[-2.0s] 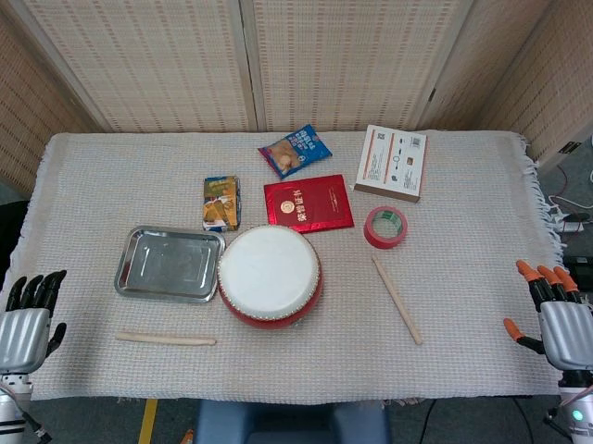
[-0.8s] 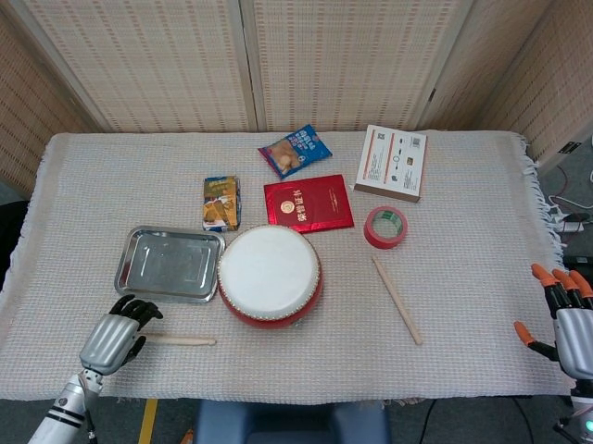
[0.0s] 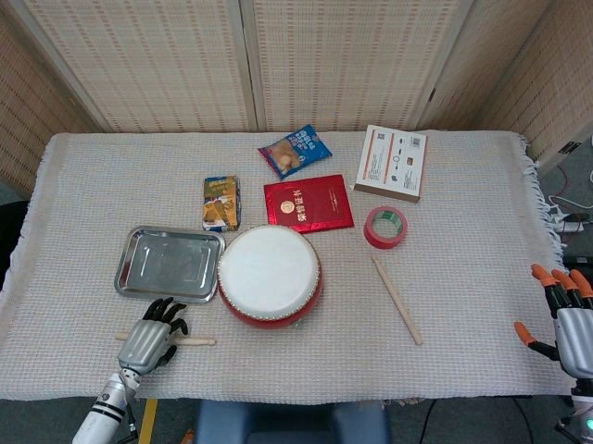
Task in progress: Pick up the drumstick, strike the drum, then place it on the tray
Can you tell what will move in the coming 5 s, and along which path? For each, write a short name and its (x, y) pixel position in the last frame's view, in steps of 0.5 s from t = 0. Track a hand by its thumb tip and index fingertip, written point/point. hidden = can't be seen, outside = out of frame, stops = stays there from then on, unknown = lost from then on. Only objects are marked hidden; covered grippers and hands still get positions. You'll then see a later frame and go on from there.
wooden drumstick: (166, 339) (166, 339) (168, 336) (164, 327) (138, 308) (132, 310) (136, 311) (149, 308) (163, 309) (170, 317) (172, 322)
left robot hand: (175, 347)/(186, 333) (181, 346)/(191, 336) (181, 346)/(191, 338) (180, 339)/(185, 328) (158, 320)/(155, 305) (131, 310)/(147, 289) (134, 307)/(151, 294) (150, 307)/(171, 295) (171, 311)/(189, 301) (188, 323)/(195, 312) (194, 333)/(196, 325)

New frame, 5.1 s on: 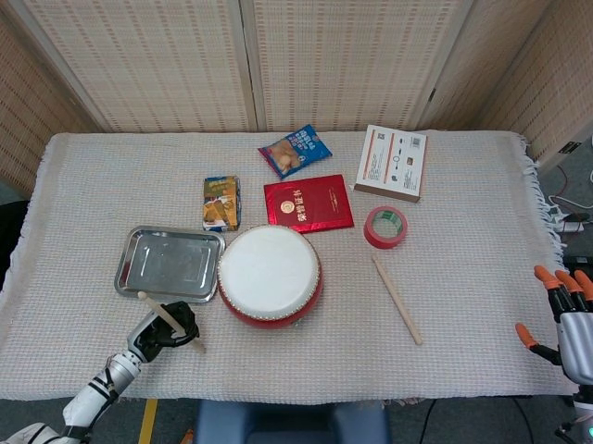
wooden drumstick: (172, 323) (172, 328) (172, 339) (174, 334) (181, 321) (167, 299) (180, 269) (209, 265) (215, 267) (217, 268) (216, 276)
left robot hand: (195, 335)/(196, 327) (201, 342)/(197, 335) (210, 352)/(200, 348) (213, 353)/(198, 351) (206, 340)/(182, 346) (188, 311)/(167, 320) (179, 277)/(167, 277) (192, 271)/(187, 264) (198, 273)/(192, 266) (198, 275)/(193, 268) (197, 280)/(193, 275)
right robot hand: (518, 325)/(536, 267) (518, 326)/(537, 267) (519, 326)/(538, 267) (520, 326)/(540, 268) (520, 325)/(541, 268) (522, 322)/(542, 263) (525, 317)/(545, 259) (527, 317)/(548, 259) stops

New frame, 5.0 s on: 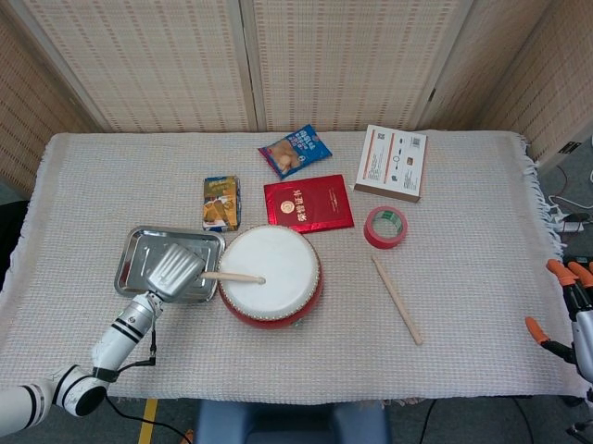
wooden drumstick: (216, 276) (213, 276) (211, 270) (210, 268) (210, 270) (211, 267) (210, 273) (209, 274) (205, 263) (194, 248) (165, 229)
left robot hand: (197, 280)/(193, 275) (195, 280)/(190, 275) (191, 275)/(189, 267) (190, 274)/(189, 266) (191, 276)/(189, 267) (192, 273)/(189, 265) (191, 278)/(189, 271) (189, 279)/(187, 272) (185, 271)/(183, 262) (174, 259)/(172, 248) (148, 242)/(149, 230)
right robot hand: (527, 319)/(549, 262) (525, 325)/(543, 266) (517, 330)/(529, 270) (516, 330)/(529, 269) (515, 329)/(528, 269) (515, 329)/(528, 269) (514, 328)/(526, 268) (514, 326)/(527, 266) (516, 324)/(529, 265) (521, 326)/(536, 265) (520, 326)/(535, 265)

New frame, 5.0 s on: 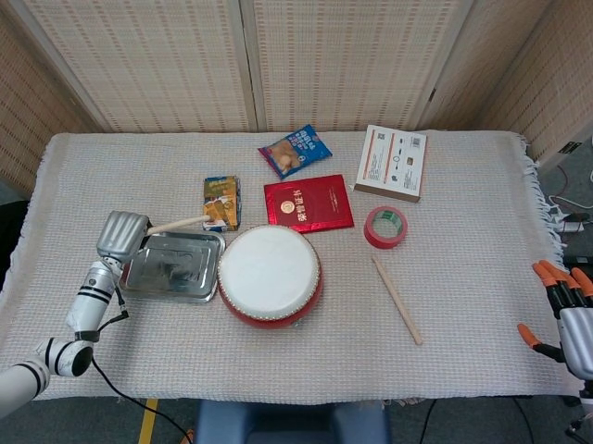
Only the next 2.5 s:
wooden drumstick: (163, 228) (176, 234) (173, 244) (172, 249) (171, 250) (169, 254)
left robot hand: (146, 241)/(147, 228) (153, 244)/(159, 231) (152, 252)/(166, 224) (152, 256)/(168, 206) (153, 248)/(161, 195) (112, 259)/(113, 211)

